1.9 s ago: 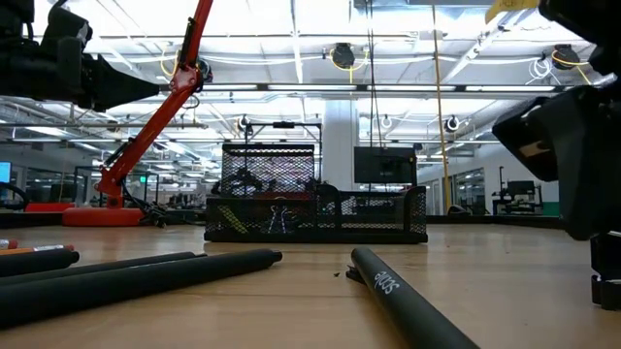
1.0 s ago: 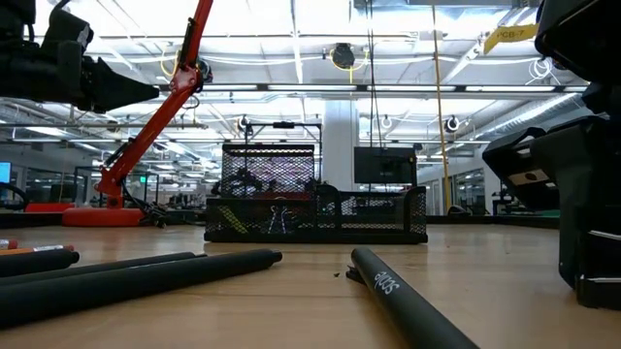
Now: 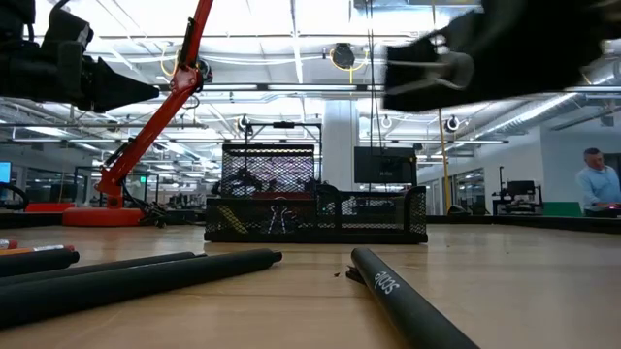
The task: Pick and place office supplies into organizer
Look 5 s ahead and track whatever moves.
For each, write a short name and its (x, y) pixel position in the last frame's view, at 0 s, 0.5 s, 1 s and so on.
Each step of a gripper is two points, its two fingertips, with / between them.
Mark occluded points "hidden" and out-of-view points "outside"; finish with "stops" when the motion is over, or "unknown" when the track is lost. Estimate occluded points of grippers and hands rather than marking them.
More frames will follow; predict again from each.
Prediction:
black binder clip: (417, 76) (357, 95) (296, 115) (265, 138) (272, 152) (273, 155) (275, 170) (271, 191) (270, 219) stops
robot's right gripper: (409, 96)/(408, 97) (290, 61)/(290, 61) (289, 124)/(289, 124) (286, 146)/(286, 146) (297, 163)/(297, 163) (292, 156)/(292, 156) (298, 180)/(298, 180) (295, 186)/(295, 186) (292, 181)/(293, 180) (308, 63)/(308, 64) (375, 70)/(375, 70)

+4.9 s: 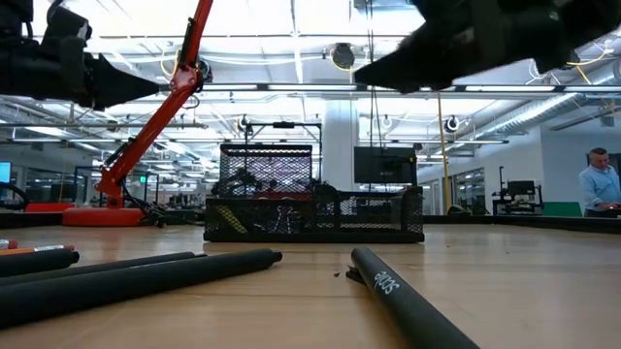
robot's left gripper: (160, 90)/(160, 89) (160, 96)/(160, 94) (157, 97)/(155, 93) (151, 95)/(147, 91) outside outside (13, 188)/(23, 192) outside outside outside outside
robot's right gripper: (362, 73)/(362, 73) (417, 47)/(417, 47) (419, 30)/(419, 30) (416, 45)/(416, 45) (415, 52)/(415, 52) (415, 44)/(415, 44) (415, 49)/(415, 49) stops

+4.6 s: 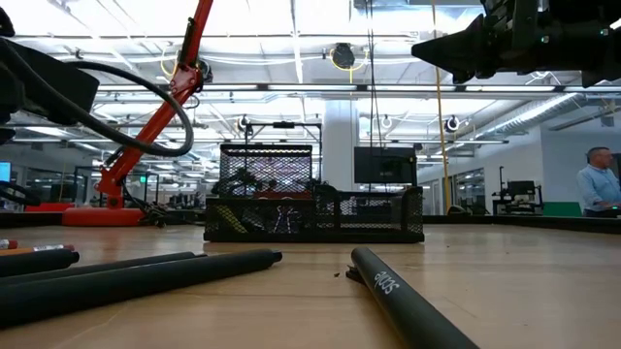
yellow pencil: (5, 244) (10, 244) (15, 244) (19, 244) (70, 207) (169, 88) (276, 18) (301, 42) (290, 86) (299, 132) (300, 155)
robot's left gripper: outside outside outside (14, 281)/(13, 284) (134, 202)/(134, 202) (252, 49)/(252, 48) outside outside (316, 36)/(316, 35) (328, 88)/(328, 87) (330, 121)/(330, 121)

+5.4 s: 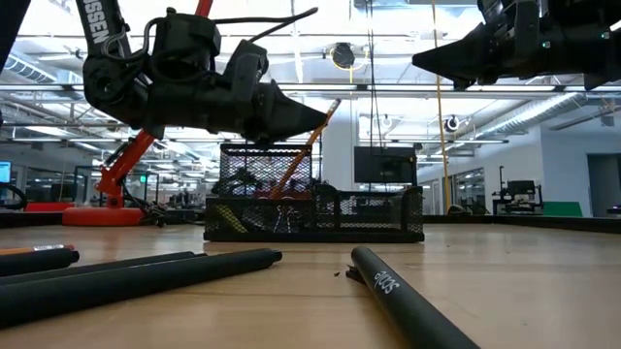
yellow pencil: (299, 159) (292, 165) stops
yellow pencil: (24, 251) (24, 251) (24, 251) (24, 251) (24, 251) (24, 251) (24, 251) (20, 250) (16, 249) (21, 249) (52, 244)
robot's left gripper: (330, 122)/(330, 120) (329, 114)/(331, 108) (300, 64)/(300, 56) (197, 87)/(193, 71) (61, 148)/(49, 125) (6, 201)/outside (6, 272)/outside outside outside outside (67, 266)/(66, 266)

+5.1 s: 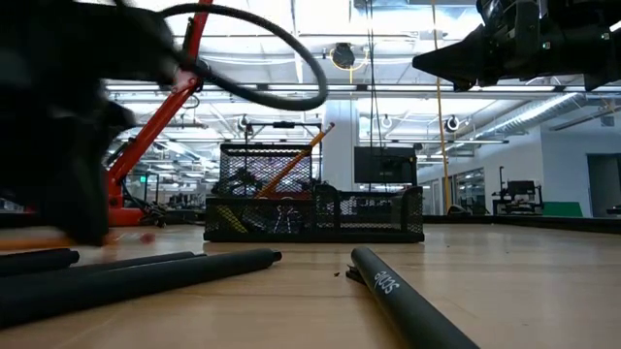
yellow pencil: (60, 242) (167, 131) (275, 11) (301, 36) (284, 113) (281, 140) (293, 161) stops
robot's left gripper: (102, 249)/(99, 250) (263, 98)/(263, 97) outside (338, 1)/outside (313, 75)/(313, 73) (318, 103)/(318, 101) (328, 146)/(329, 144) (330, 137)/(330, 135) (326, 113)/(329, 106) (237, 59)/(236, 55) (143, 82)/(132, 73)

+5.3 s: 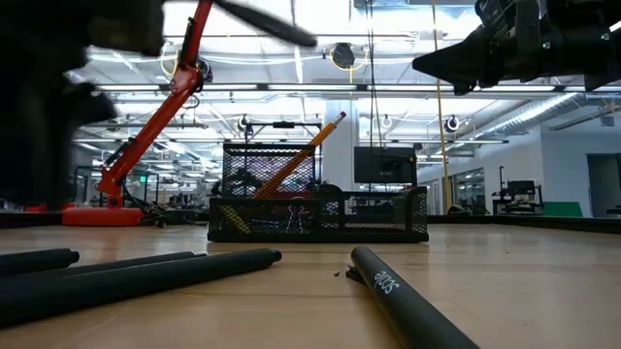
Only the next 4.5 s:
black pen: (29, 262) (29, 262) (29, 262) (29, 262) (27, 258) (25, 261) hidden hidden hidden (309, 94)
robot's left gripper: (51, 218)/(26, 217) outside outside outside (5, 245)/(2, 251) outside (89, 282)/(84, 288) (250, 53)/(251, 53) outside (350, 8)/(350, 7)

